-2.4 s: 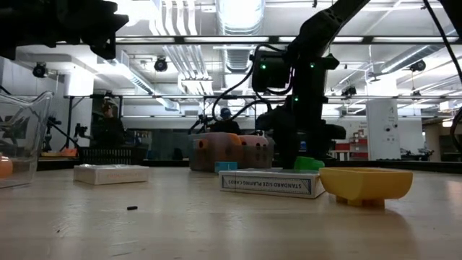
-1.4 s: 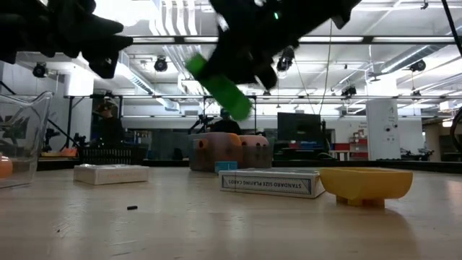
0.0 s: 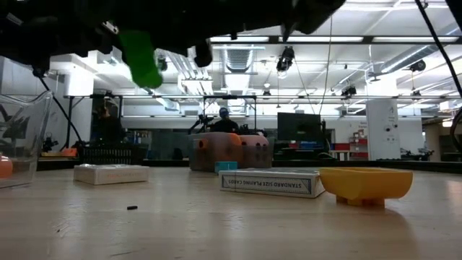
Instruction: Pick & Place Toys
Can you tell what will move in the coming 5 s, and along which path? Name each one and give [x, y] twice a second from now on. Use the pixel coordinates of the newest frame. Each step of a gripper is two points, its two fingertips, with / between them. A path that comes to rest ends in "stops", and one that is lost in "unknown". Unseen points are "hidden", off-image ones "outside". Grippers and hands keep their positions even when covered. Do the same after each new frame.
long green toy block: [139, 55] [133, 61] [133, 61] [117, 58] [65, 39] hidden hidden [2, 121] [1, 138] stops
robot's left gripper: [172, 36]/[146, 7] [168, 31]/[146, 11] [157, 17]/[141, 5] [146, 19]/[127, 7] [103, 2]/outside outside [16, 35]/outside [43, 20]/outside [100, 6]/outside [117, 38]/[79, 4] [119, 39]/[85, 6]
robot's right gripper: [117, 19]/[129, 32] [108, 21]/[121, 32] [107, 12]/[120, 23] [91, 2]/[125, 32] outside outside outside/[148, 16] outside/[149, 19] [142, 33]/[161, 57] [244, 66]/[245, 96] outside/[367, 8]

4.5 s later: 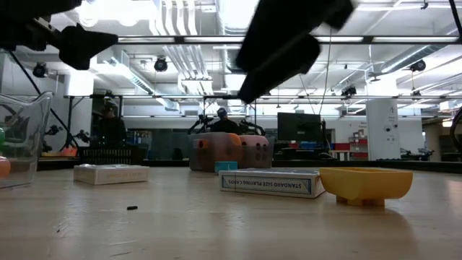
red toy block: hidden hidden hidden hidden [436, 218] [387, 193] [322, 129] hidden hidden hidden hidden
robot's left gripper: [117, 38]/[79, 4] [119, 39]/[85, 6] [120, 40]/[88, 8] [120, 41]/[88, 10] [120, 42]/[89, 11] [121, 44]/[91, 14] [121, 46]/[90, 18] [120, 54]/[89, 31] [120, 55]/[91, 34] stops
robot's right gripper: [244, 66]/[245, 96] outside/[367, 8] outside outside outside/[429, 204] [447, 210]/[421, 200] [273, 89]/[267, 87] outside outside outside outside

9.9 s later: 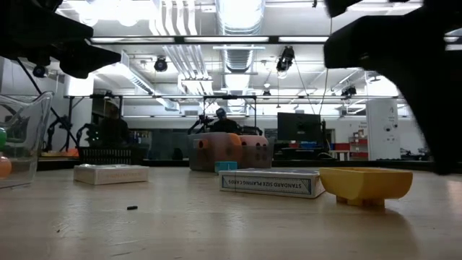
robot's left gripper: [120, 56]/[91, 35] [120, 57]/[91, 35] [120, 57]/[91, 35] [120, 57]/[91, 36] [120, 57]/[91, 36] [120, 57]/[91, 36] [120, 57]/[91, 36] [118, 54]/[82, 30] [89, 30]/outside [106, 39]/[43, 3] [113, 45]/[73, 18]
robot's right gripper: outside/[459, 176] outside/[387, 160] outside outside outside outside outside/[304, 18] outside outside [69, 24]/[79, 32] [71, 23]/[82, 30]

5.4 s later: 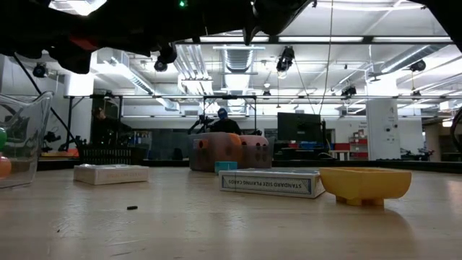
red toy block: [86, 35] [87, 40] [90, 41] [129, 72] [203, 174] [191, 177] [179, 181] [170, 183] [167, 183] [127, 147] [16, 5]
robot's left gripper: [106, 40]/[87, 28] [105, 45]/[86, 35] [98, 44]/[77, 34] [89, 35]/[87, 34] [81, 34]/[80, 33] [84, 34]/[82, 34] [102, 44]/[74, 29] [109, 44]/[77, 24] [106, 44]/[75, 24] [105, 39]/[76, 17] [100, 28]/[68, 3]
robot's right gripper: [75, 27]/[84, 33] [74, 32]/[90, 41] [77, 39]/[86, 44] [59, 29]/[90, 48] [87, 47]/[113, 62] [170, 101]/[188, 119] [172, 154]/[182, 158] [163, 177]/[172, 172] [159, 199]/[167, 190] [115, 167]/[122, 166] outside

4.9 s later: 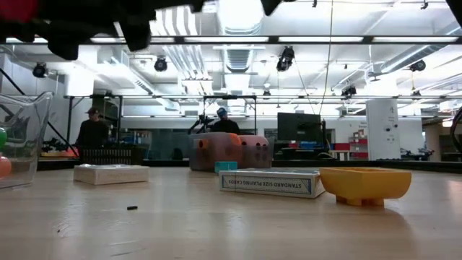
curved yellow toy block: [365, 186] [365, 186] [365, 186] [365, 186] [365, 186] [365, 186] [365, 186] [365, 186] [366, 185] [366, 185] [329, 137]
robot's left gripper: [100, 27]/[68, 2] [100, 35]/[69, 12] [101, 41]/[71, 19] [101, 42]/[71, 20] [101, 47]/[71, 26] [101, 43]/[71, 20] stops
robot's right gripper: outside outside outside outside outside [211, 13]/[237, 61] [292, 110]/[326, 131] [335, 142]/[364, 151] [353, 202]/[378, 193] [363, 202]/[373, 197] [370, 182]/[372, 180]

